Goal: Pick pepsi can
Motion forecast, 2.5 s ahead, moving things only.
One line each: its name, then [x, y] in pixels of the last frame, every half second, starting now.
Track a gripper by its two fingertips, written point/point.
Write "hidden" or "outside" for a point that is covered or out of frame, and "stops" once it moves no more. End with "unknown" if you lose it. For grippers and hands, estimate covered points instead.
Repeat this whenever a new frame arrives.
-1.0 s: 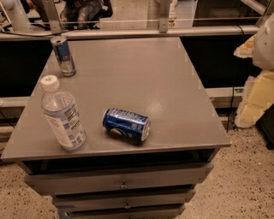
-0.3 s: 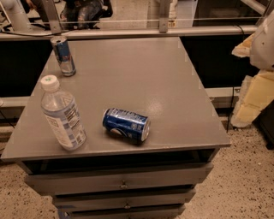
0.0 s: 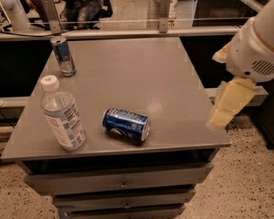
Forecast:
robot gripper: [212, 126]/[214, 58] [171, 135]/[182, 72] [137, 145]/[157, 89] [120, 152]/[143, 101] [113, 152]/[136, 104] [119, 137]/[133, 107]

